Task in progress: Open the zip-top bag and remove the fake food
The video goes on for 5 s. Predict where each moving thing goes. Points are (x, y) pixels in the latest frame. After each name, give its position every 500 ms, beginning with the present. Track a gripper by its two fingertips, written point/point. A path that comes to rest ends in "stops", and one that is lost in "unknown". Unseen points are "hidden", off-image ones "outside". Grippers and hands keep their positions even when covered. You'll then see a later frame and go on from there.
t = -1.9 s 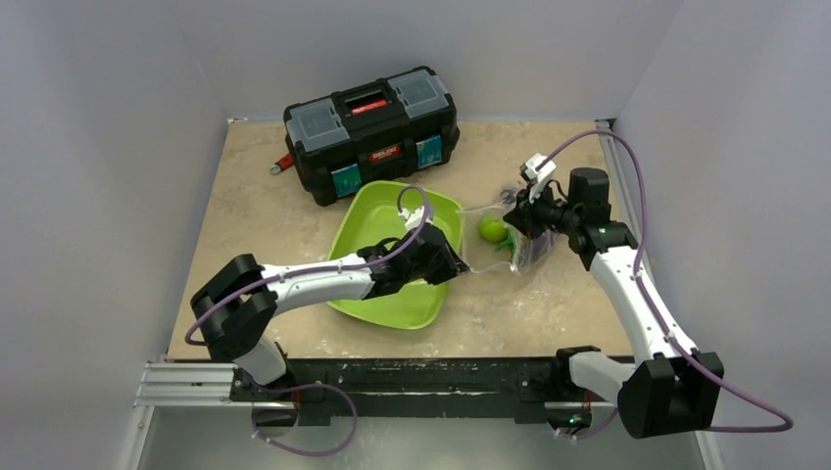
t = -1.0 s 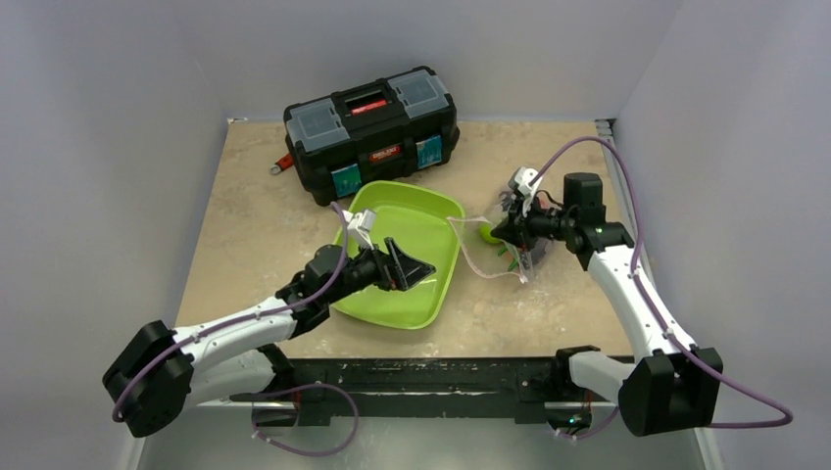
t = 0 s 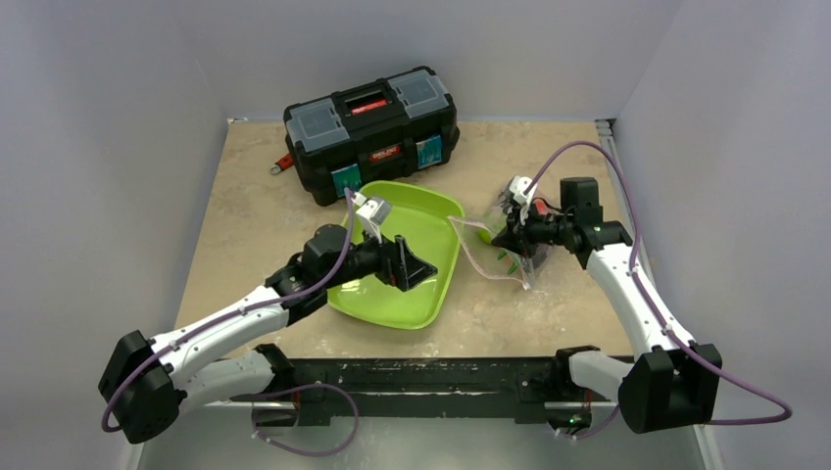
robot's left gripper: (414, 255)/(436, 269) (426, 257)/(450, 279) (433, 249)/(458, 273) (438, 246)/(463, 271) (450, 243)/(471, 266) (486, 241)/(495, 252) (496, 244)/(505, 254) (502, 241)/(513, 252) (495, 249)/(506, 259) (497, 246)/(506, 253) (495, 246)/(505, 252)

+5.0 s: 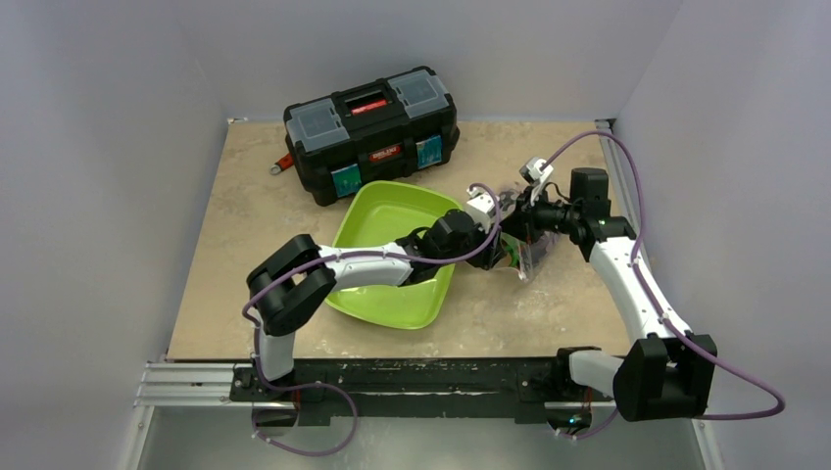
thin green chili pepper: (517, 247) (517, 247) (515, 247) (504, 249) (468, 251) (429, 246) (405, 241) (385, 238) (383, 246) (382, 254) (384, 259)
robot's left gripper: (495, 246)/(505, 252) (501, 247)/(507, 250) (501, 247)/(501, 247) (477, 260)/(477, 261) (434, 265)/(434, 265) (389, 264)/(389, 264) (355, 262)/(355, 263) (356, 262)/(356, 262) (368, 257)/(368, 257) (364, 268)/(368, 269) (347, 259)/(381, 268)

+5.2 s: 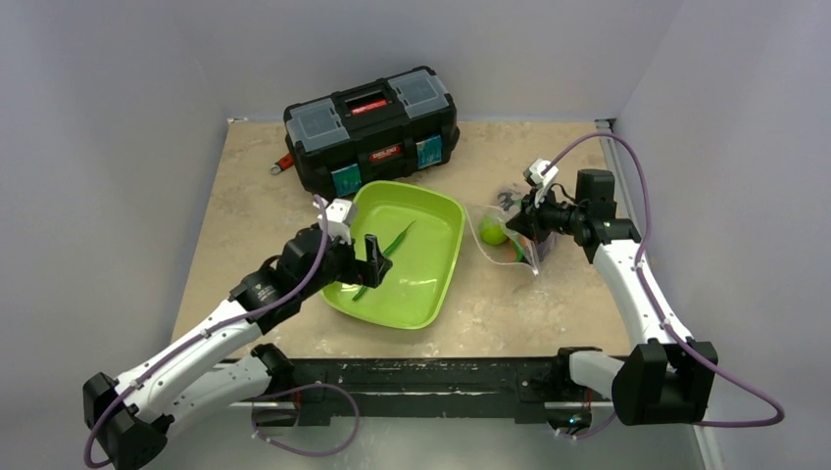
robot's left gripper: (356, 254)/(390, 262) (389, 257)/(415, 269) (417, 268)/(441, 286) (427, 268)/(450, 290) (433, 269)/(455, 293) (447, 261)/(469, 286) (480, 254)/(498, 274) (496, 246)/(504, 251) (502, 250)/(507, 251) (510, 265)/(521, 263) (515, 268)/(519, 267)

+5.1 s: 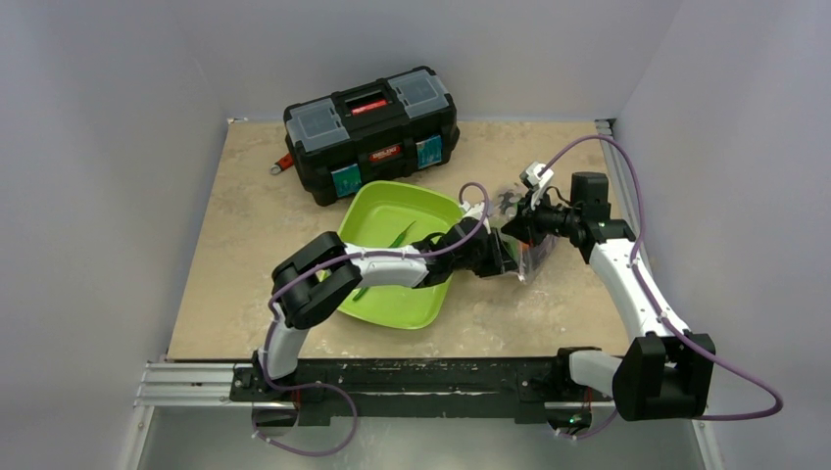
wavy green chili pepper: (510, 238) (500, 238) (491, 236) (489, 235) (481, 244) (462, 258) (439, 272) (420, 277) (394, 264) (362, 244) (359, 243)
robot's left gripper: (517, 267)/(518, 267) (502, 267)/(502, 267) (483, 273)/(484, 273) (485, 262)/(486, 262) (466, 277)/(466, 277) (434, 298)/(434, 298) (407, 313)/(407, 313) (384, 324)/(384, 325) (361, 318)/(362, 318) (342, 298)/(343, 299) (345, 296)/(345, 297)

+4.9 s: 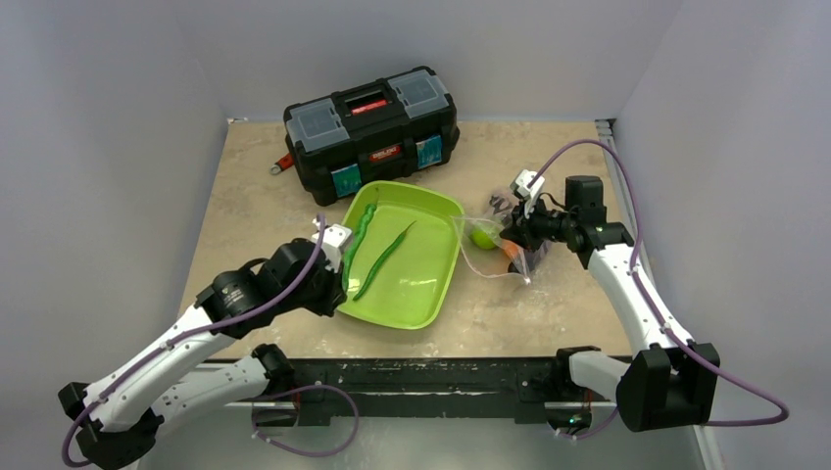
wavy green chili pepper: (358, 243) (362, 243) (370, 247) (384, 260) stops
robot's left gripper: (344, 296)/(344, 296) (349, 295)/(349, 295) (356, 293)/(358, 294) (348, 282)/(378, 291) (354, 254)/(388, 259) (351, 228)/(382, 221) (342, 226)/(371, 215) (341, 221)/(370, 212) (385, 238)/(410, 245) (466, 242)/(483, 251) (497, 252)/(505, 255)

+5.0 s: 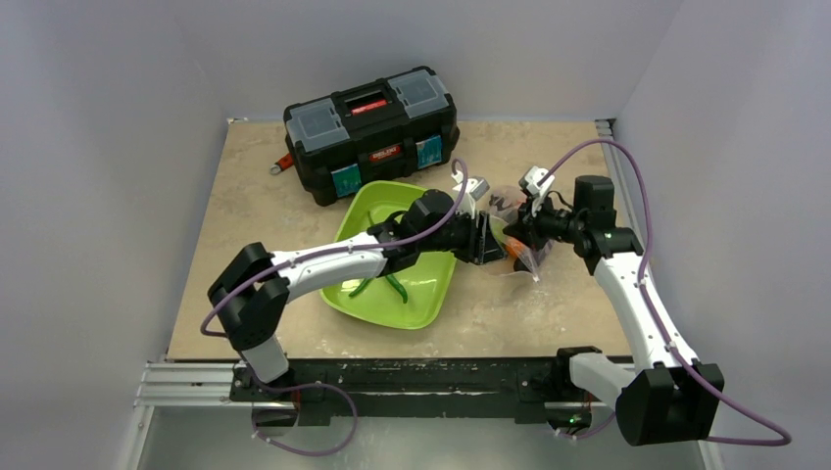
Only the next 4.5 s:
orange toy carrot: (515, 245) (514, 238) (515, 232) (518, 229) (520, 226) (520, 225) (520, 223) (522, 219) stops
robot's left gripper: (498, 251)/(506, 255) (500, 254)/(512, 257) (499, 251)/(515, 253) (500, 251)/(516, 253) (500, 252)/(516, 253) (500, 259)/(518, 260) (509, 260)/(520, 260) (507, 260)/(521, 261) (509, 262)/(525, 264) (503, 262)/(512, 263)
robot's right gripper: (503, 230)/(503, 230) (498, 220)/(498, 220) (495, 212)/(495, 212) (514, 217)/(524, 206) (552, 205)/(560, 202) (559, 228)/(571, 224) (552, 235)/(556, 233) (548, 237)/(552, 235) (536, 244)/(539, 243) (536, 235)/(543, 231)

